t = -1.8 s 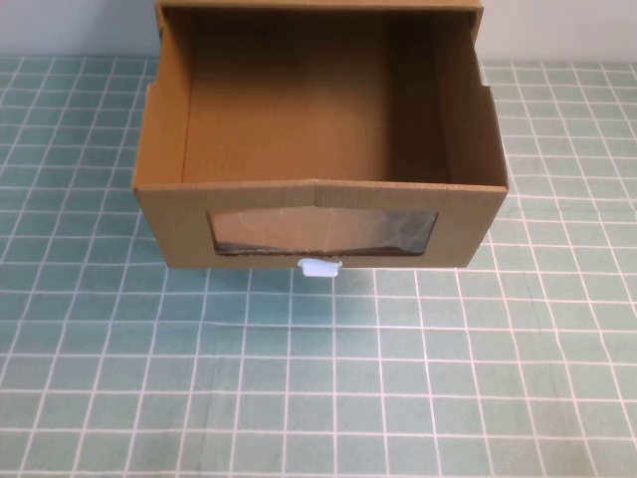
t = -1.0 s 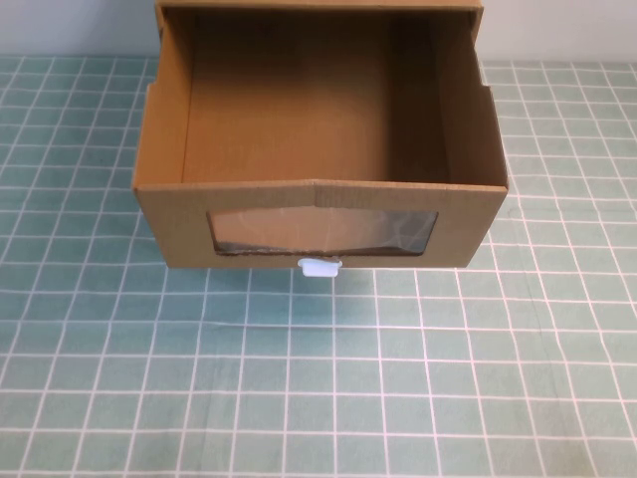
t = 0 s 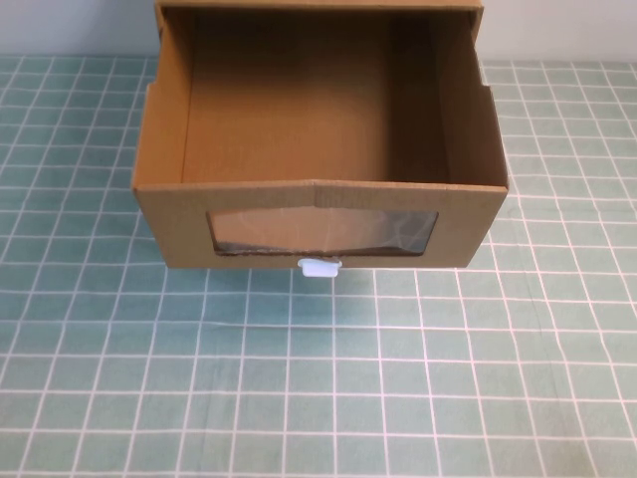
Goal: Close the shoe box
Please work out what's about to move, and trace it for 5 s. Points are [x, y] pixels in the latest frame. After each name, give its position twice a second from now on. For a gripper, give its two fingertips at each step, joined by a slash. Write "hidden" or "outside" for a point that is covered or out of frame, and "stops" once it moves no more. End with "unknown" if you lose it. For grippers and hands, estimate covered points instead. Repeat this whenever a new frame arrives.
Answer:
brown cardboard shoe box drawer: [320, 136] [320, 136] [320, 136] [320, 136] [320, 136] [321, 138] [321, 138] [319, 136] [320, 128] [322, 96] [320, 81]
robot's right gripper: outside outside outside outside outside outside [586, 288]/[586, 288] [353, 242]/[353, 242] [305, 165]/[305, 165] [329, 76]/[329, 76] [329, 42]/[329, 42]

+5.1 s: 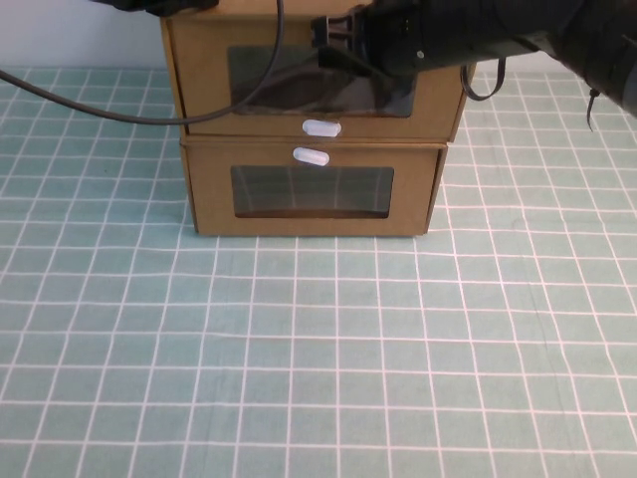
robot's left gripper: outside outside outside outside outside [2, 441]/[2, 441] [2, 441]/[2, 441] [3, 441]/[3, 441] [3, 441]/[3, 441] outside outside
robot's right gripper: [328, 49]/[328, 49] [384, 18]/[385, 18] outside outside outside outside outside outside stops

